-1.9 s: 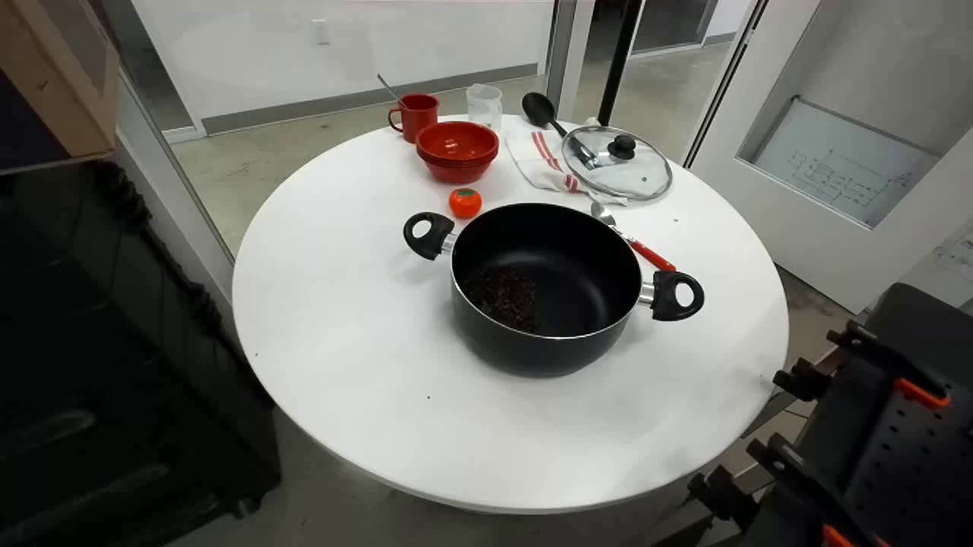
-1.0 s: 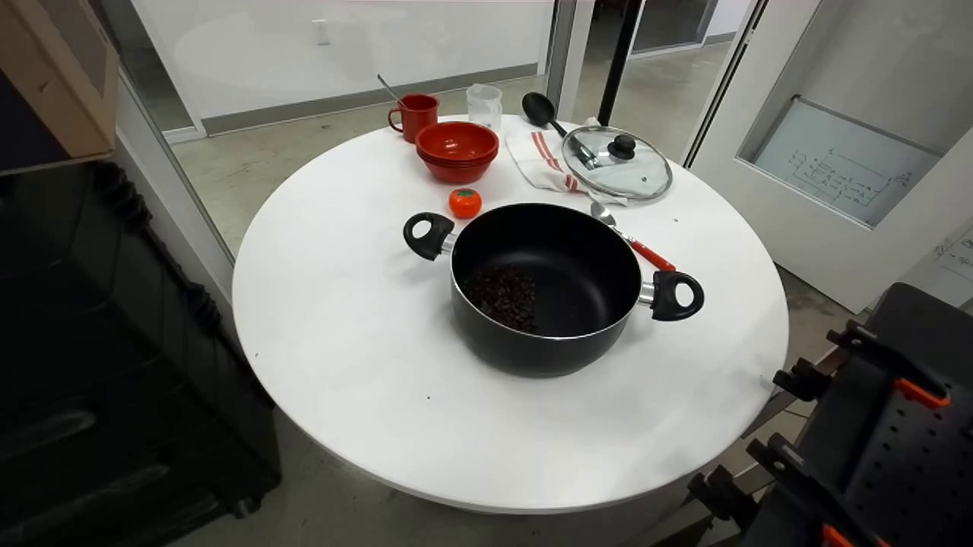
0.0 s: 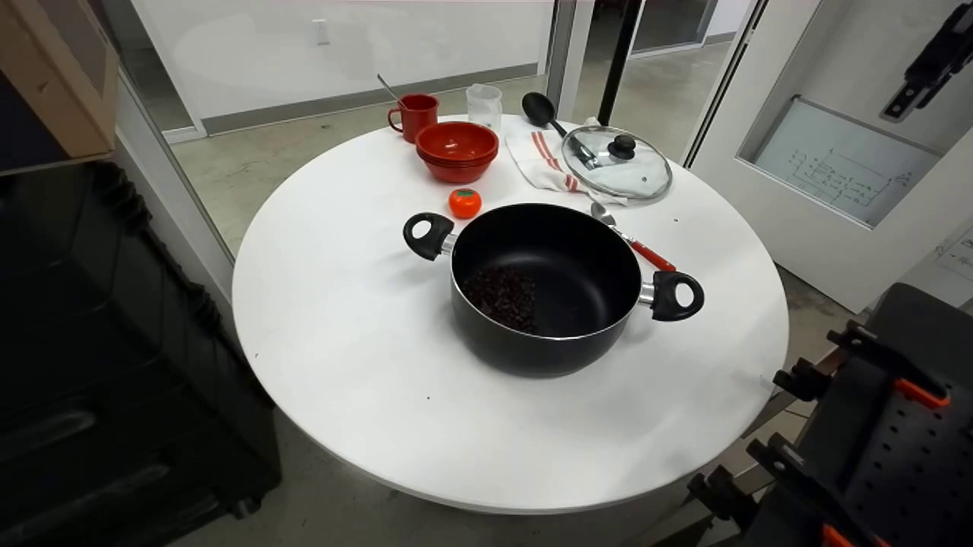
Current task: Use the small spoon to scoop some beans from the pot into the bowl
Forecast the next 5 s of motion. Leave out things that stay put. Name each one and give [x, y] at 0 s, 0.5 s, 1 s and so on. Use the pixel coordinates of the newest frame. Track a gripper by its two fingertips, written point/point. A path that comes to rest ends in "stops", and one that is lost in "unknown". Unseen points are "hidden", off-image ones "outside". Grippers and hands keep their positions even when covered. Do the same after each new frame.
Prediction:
gripper: [913, 105]/[890, 120] [891, 115]/[863, 126] [826, 168]/[796, 184] [755, 193]/[721, 212] [728, 211]/[695, 231] [717, 246]/[686, 268] [699, 260]/[670, 282] [686, 258]/[664, 273] [684, 255]/[657, 274] [677, 264]/[658, 280] [663, 268]/[658, 272]

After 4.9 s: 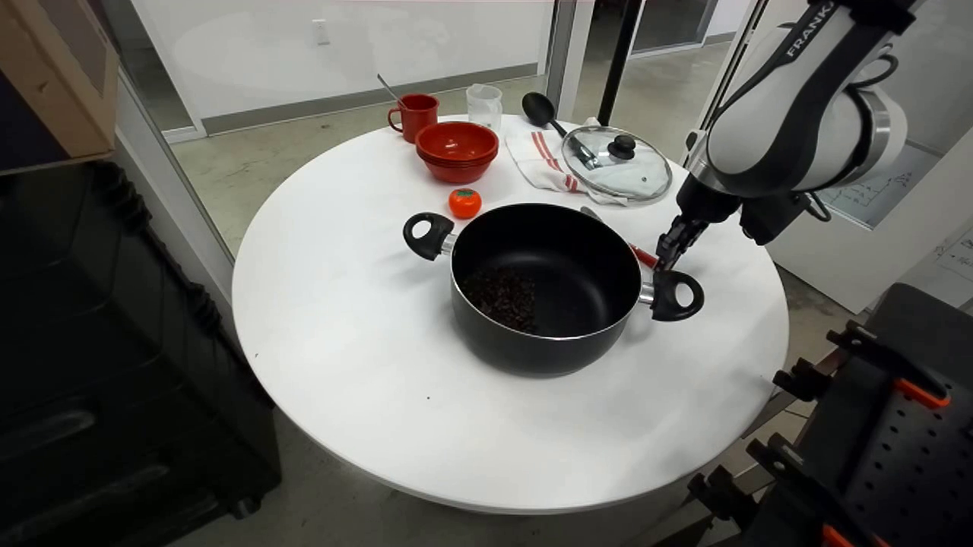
small spoon with red handle: [626, 243] [636, 201] [665, 174] [761, 193] [806, 218] [767, 220] [712, 222] [696, 246] [691, 245] [658, 260] [615, 284]
gripper: [664, 269]/[657, 274] [678, 242]/[671, 245] [700, 180]/[692, 182] [864, 200]/[862, 203] [926, 207]/[929, 216] [865, 220]/[869, 231] [802, 213]/[806, 225] [781, 251]/[778, 265] [769, 250]/[758, 262] [751, 254]/[737, 265] [710, 271]/[699, 281]

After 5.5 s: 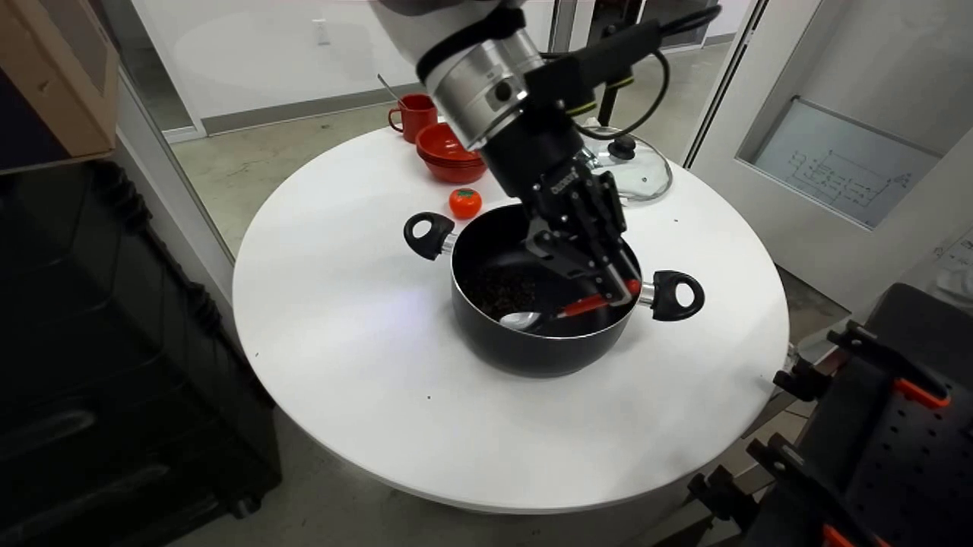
small spoon with red handle: [570, 308] [505, 325] [486, 304] [457, 236] [473, 192] [481, 180] [459, 210] [478, 181] [511, 180] [545, 181] [561, 214]
black pot with two handles: [546, 284] [535, 299] [535, 299] [520, 298] [508, 295] [506, 295] [500, 290] stops
small portion of dark beans: [499, 301] [488, 319] [488, 319] [473, 312] [465, 307] [464, 307] [461, 304] [458, 302] stops
gripper: [634, 288]/[627, 301] [556, 304]/[546, 319] [532, 274]/[523, 291] [476, 191]/[470, 206] [494, 146]/[490, 160] [503, 125]/[501, 138] [479, 158]/[478, 170] [496, 125]/[497, 137] [494, 134]/[497, 145] [563, 108]/[568, 117] [603, 138]/[611, 147]

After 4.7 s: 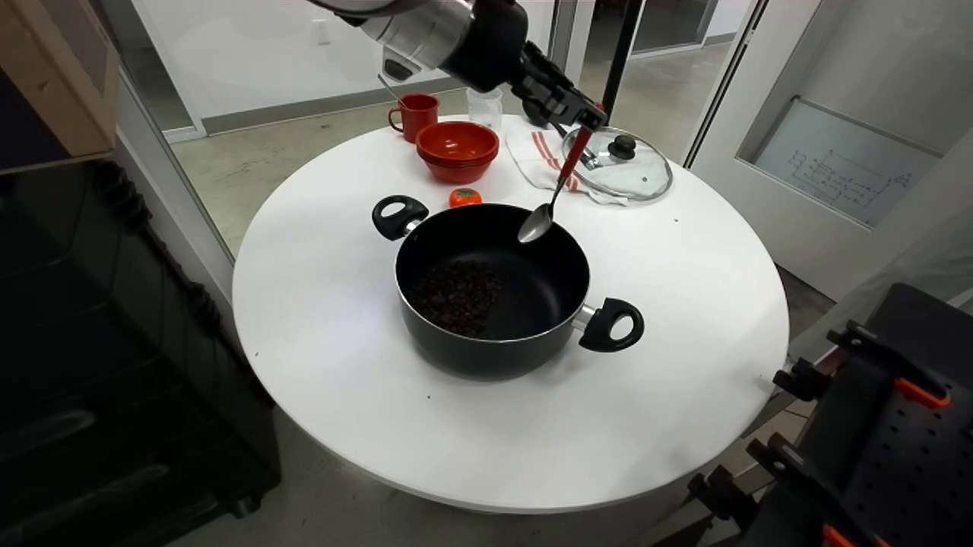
small spoon with red handle: [561, 181] [558, 241] [517, 275] [500, 281] [490, 290] [488, 303] [462, 319] [423, 314] [401, 305] [397, 304] [394, 298]
black pot with two handles: [494, 286] [494, 286] [494, 286] [494, 286] [494, 286] [493, 286] [470, 295] [441, 302] [425, 305] [417, 305] [410, 304]
small portion of dark beans: [453, 301] [453, 301] [453, 301] [451, 305] [449, 309] [444, 315] [418, 328] [379, 326] [357, 318] [351, 316] [346, 310]
gripper: [592, 113]/[599, 122] [589, 176]/[598, 185] [555, 222]/[562, 232] [534, 244]/[537, 256] [534, 252]/[536, 265] [534, 276]/[535, 288] [512, 295]/[511, 307] [473, 297]/[469, 308] [458, 286]/[453, 296] [455, 287]/[452, 297] [461, 279]/[460, 288]

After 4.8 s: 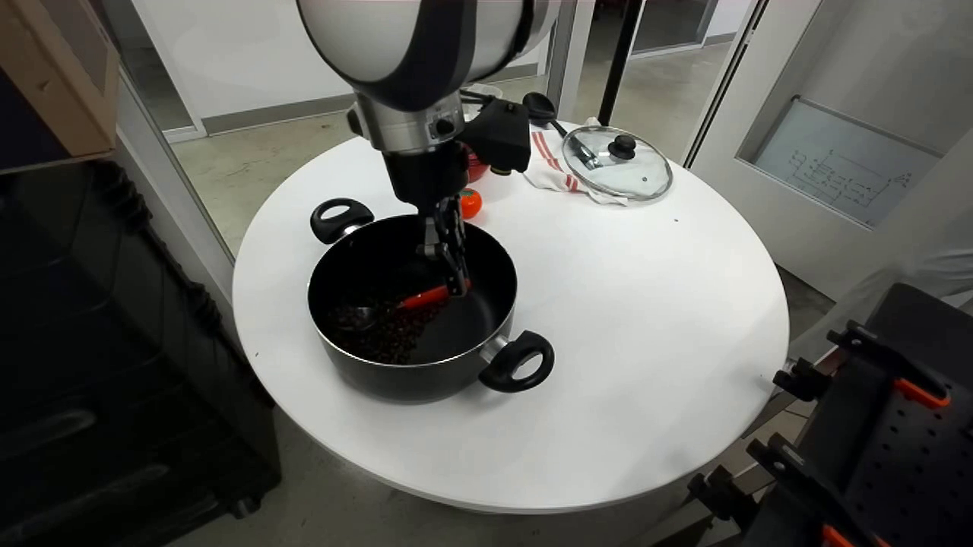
small spoon with red handle: [400, 305] [385, 286] [370, 267] [354, 250] [362, 221] [391, 170] [380, 126] [352, 101] [331, 89] [337, 69] [372, 58]
black pot with two handles: [415, 304] [403, 303] [391, 302] [378, 301] stops
small portion of dark beans: [353, 318] [336, 298] [320, 279] [304, 262] [313, 232] [339, 179] [330, 130] [305, 100] [293, 84] [304, 63] [342, 53]
gripper: [460, 285]/[459, 295] [456, 267]/[454, 276] [433, 245]/[431, 254] [419, 231]/[417, 240] [423, 206]/[422, 214] [460, 154]/[459, 160] [448, 116]/[446, 122] [416, 99]/[412, 105] [387, 95]/[381, 100] [390, 75]/[383, 80] [422, 61]/[414, 66]

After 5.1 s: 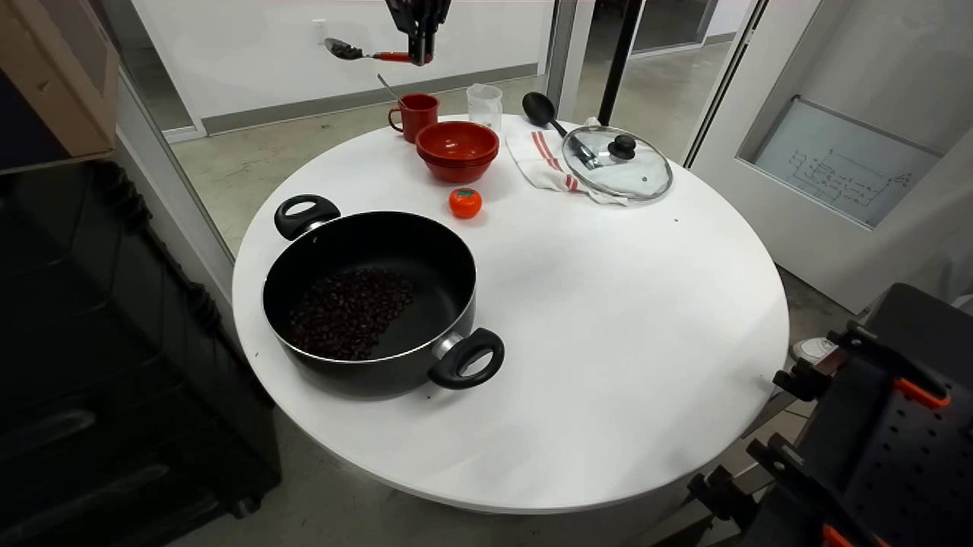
small spoon with red handle: [377, 56] [413, 60] [435, 62] [453, 64] [472, 67] [477, 61] [476, 49] [477, 42] [473, 54] [471, 71] [477, 61]
small portion of dark beans: [347, 52] [385, 55] [407, 60] [425, 64] [443, 68] [448, 64] [447, 53] [447, 47] [446, 74] [449, 125] [452, 146]
gripper: [426, 60]/[419, 65] [458, 63]/[451, 67] [486, 70]/[479, 74] [505, 64]/[498, 69] [516, 64]/[510, 69] [522, 55]/[517, 61] [522, 41]/[517, 47] [523, 32]/[519, 38] [516, 42]/[512, 49] [514, 71]/[511, 79] [522, 51]/[519, 58]

